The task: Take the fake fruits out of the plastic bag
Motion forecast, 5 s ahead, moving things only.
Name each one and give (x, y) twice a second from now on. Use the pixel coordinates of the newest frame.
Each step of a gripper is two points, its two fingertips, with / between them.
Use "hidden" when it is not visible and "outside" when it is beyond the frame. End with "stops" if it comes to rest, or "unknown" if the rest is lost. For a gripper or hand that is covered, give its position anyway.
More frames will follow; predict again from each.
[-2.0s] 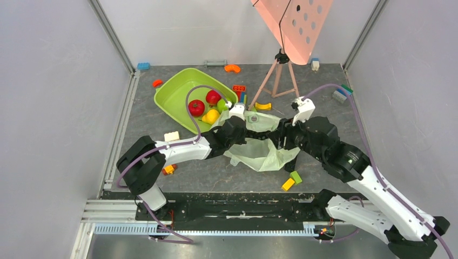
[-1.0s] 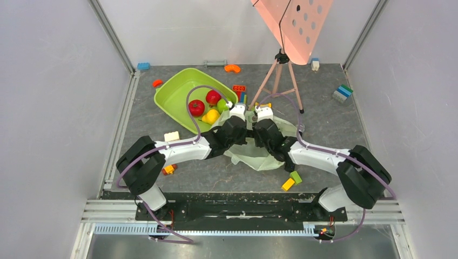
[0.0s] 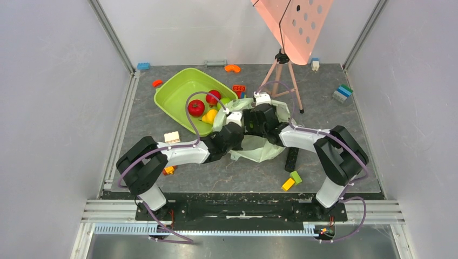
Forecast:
pale green plastic bag: (254, 129) (254, 126) (255, 127) (255, 130) (254, 134) (253, 140) (247, 148) (240, 155) (236, 158) stops
bumpy green fruit: (250, 127) hidden hidden hidden hidden (248, 119) (224, 102) (206, 97) (202, 101) (203, 105) (204, 106)
robot's left gripper: (241, 140)/(241, 140) (240, 139)/(240, 139) (240, 140)/(240, 140) (238, 140)/(238, 140) (236, 138)/(236, 138) (232, 145)/(232, 145) (226, 156)/(226, 156) (217, 163)/(217, 163) (212, 166)/(212, 166) stops
robot's right gripper: (248, 122)/(266, 119) (247, 117)/(265, 114) (252, 118)/(266, 116) (255, 124)/(269, 121) (252, 137)/(264, 131) (242, 127)/(253, 120) (220, 104)/(228, 98) (197, 102)/(206, 97) (194, 104)/(203, 99) (194, 104)/(206, 96) (201, 102)/(216, 93)

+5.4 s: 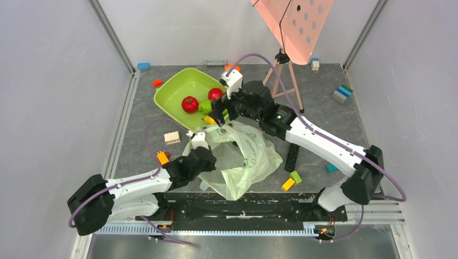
pale green plastic bag: (233, 159) (233, 159) (233, 157) (235, 155) (239, 150) (242, 142) (242, 144) (242, 145) (242, 146) (242, 150) (242, 154)
dark grape bunch: (236, 144) (238, 145) (241, 146) (245, 147) hidden hidden hidden hidden (249, 145) stops
robot's left gripper: (215, 159)/(215, 159) (219, 154)/(219, 154) (221, 150)/(227, 151) (227, 144)/(244, 147) (238, 137)/(255, 140) (246, 137)/(261, 139) (247, 139)/(255, 141) (237, 142)/(245, 143) (228, 139)/(238, 140) (237, 158)/(246, 163) (245, 180)/(252, 185)
robot's right gripper: (210, 112)/(226, 97) (234, 143)/(250, 129) (246, 144)/(249, 141) (248, 139)/(248, 139) (254, 139)/(254, 139) (252, 142)/(252, 142) (252, 143)/(252, 143) (258, 141)/(258, 141) (259, 142)/(259, 142) (258, 153)/(258, 152) (258, 156)/(258, 156)

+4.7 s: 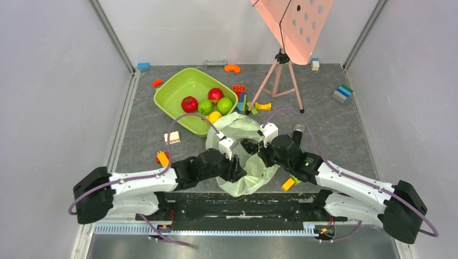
robot's left gripper: (239, 168)/(246, 172) (243, 177)/(252, 182) (237, 150)/(251, 155) (243, 148)/(254, 151) (242, 147)/(254, 149) (243, 145)/(256, 147) (244, 147)/(258, 150) (247, 150)/(253, 151) (248, 144)/(248, 144) (245, 142)/(248, 143) (239, 149)/(249, 151)
robot's right gripper: (258, 154)/(258, 154) (259, 158)/(259, 158) (261, 155)/(261, 155) (255, 153)/(265, 149) (258, 131)/(276, 126) (278, 124)/(289, 125) (273, 138)/(280, 139) (268, 143)/(274, 143) (269, 146)/(275, 146) (267, 143)/(281, 142) (273, 139)/(279, 139)

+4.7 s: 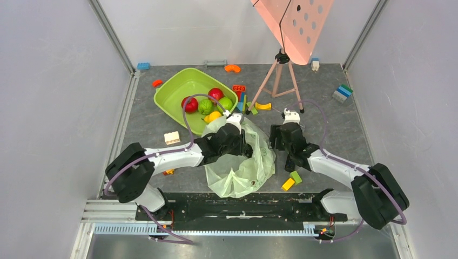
pale green plastic bag: (240, 156) (239, 157) (237, 156) (234, 154) (230, 152) (229, 151) (226, 152) (224, 154) (236, 157) stops
dark grape bunch: (246, 150) hidden hidden hidden (235, 150) (234, 150) (232, 150) (232, 151) (230, 152) stops
robot's left gripper: (242, 146)/(247, 147) (240, 149)/(252, 152) (242, 149)/(256, 152) (248, 149)/(251, 150) (236, 144)/(239, 144) (233, 145)/(236, 145) (226, 140)/(229, 140) (225, 141)/(228, 141) (219, 141)/(223, 142) (210, 143)/(220, 144) (213, 146)/(219, 147)
robot's right gripper: (270, 139)/(284, 139) (271, 142)/(275, 142) (261, 149)/(262, 148) (261, 150)/(261, 150) (272, 148)/(272, 148) (261, 155)/(270, 151) (258, 170)/(268, 164) (246, 182)/(257, 173) (266, 164)/(266, 164) (272, 164)/(272, 164) (272, 164)/(272, 164)

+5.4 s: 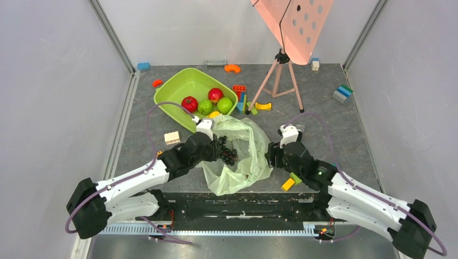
pale green plastic bag: (235, 155) (238, 157) (242, 159) (242, 161) (242, 162) (242, 162) stops
robot's left gripper: (215, 148)/(220, 149) (215, 154)/(219, 155) (214, 159)/(217, 159) (218, 160)/(220, 160) (221, 162)/(222, 162) (231, 170)/(232, 170) (235, 188)/(235, 189) (235, 188)/(236, 189) (235, 187)/(235, 187) (235, 187)/(235, 187) (230, 183)/(231, 183)
robot's right gripper: (265, 154)/(278, 151) (239, 143)/(243, 139) (245, 173)/(245, 173) (246, 183)/(246, 182) (238, 170)/(245, 167) (240, 163)/(248, 160) (239, 161)/(249, 159) (238, 162)/(245, 160) (238, 163)/(242, 162) (240, 162)/(240, 162) (237, 158)/(237, 158)

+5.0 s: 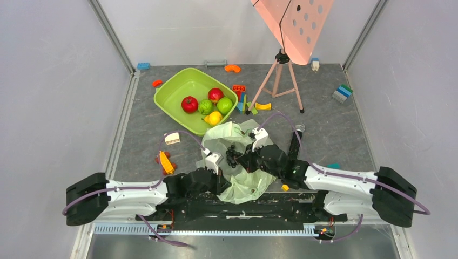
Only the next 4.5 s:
dark grape bunch: (233, 156) (232, 155) (228, 142) (217, 126) (207, 105) (200, 88) (198, 92) (203, 90) (202, 88) (199, 92)
robot's left gripper: (230, 183)/(231, 183) (228, 181)/(229, 182) (225, 182)/(225, 182) (220, 181)/(220, 181) (217, 183)/(217, 183) stops
robot's right gripper: (237, 158)/(237, 158) (235, 149)/(235, 149) (231, 136)/(231, 136) (221, 113)/(221, 113) (211, 87)/(211, 87) (206, 76)/(206, 76) (200, 81)/(200, 81) (207, 77)/(207, 77) (204, 79)/(204, 79) (199, 83)/(199, 83)

